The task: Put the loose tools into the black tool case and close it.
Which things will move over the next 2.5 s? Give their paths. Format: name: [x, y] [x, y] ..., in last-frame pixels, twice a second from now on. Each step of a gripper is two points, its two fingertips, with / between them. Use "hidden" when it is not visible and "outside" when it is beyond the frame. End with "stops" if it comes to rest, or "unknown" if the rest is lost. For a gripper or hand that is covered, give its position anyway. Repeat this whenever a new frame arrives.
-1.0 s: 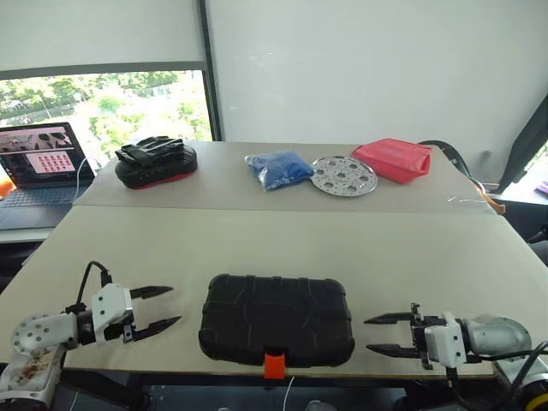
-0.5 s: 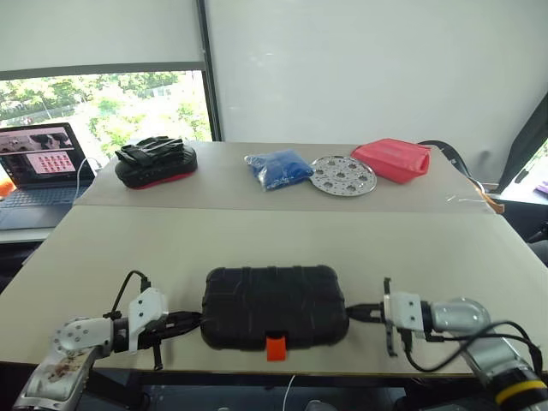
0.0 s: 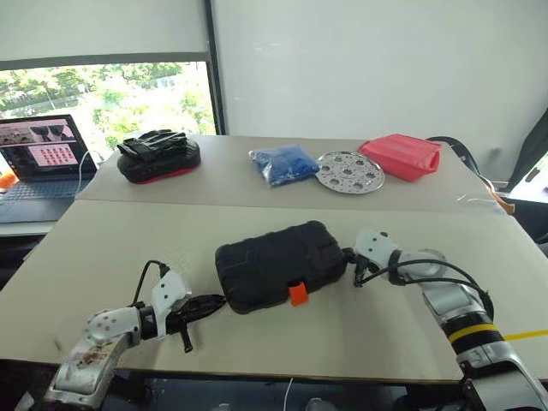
left gripper: [226, 297]/[227, 301] [246, 262]/[246, 266] [279, 249]/[280, 252] [276, 250]/[277, 252] stops
right gripper: [337, 252]/[337, 255] [346, 311]/[346, 313] [301, 301]/[301, 305] [294, 299]/[294, 302] [287, 296]/[287, 299] [286, 297]/[286, 300]

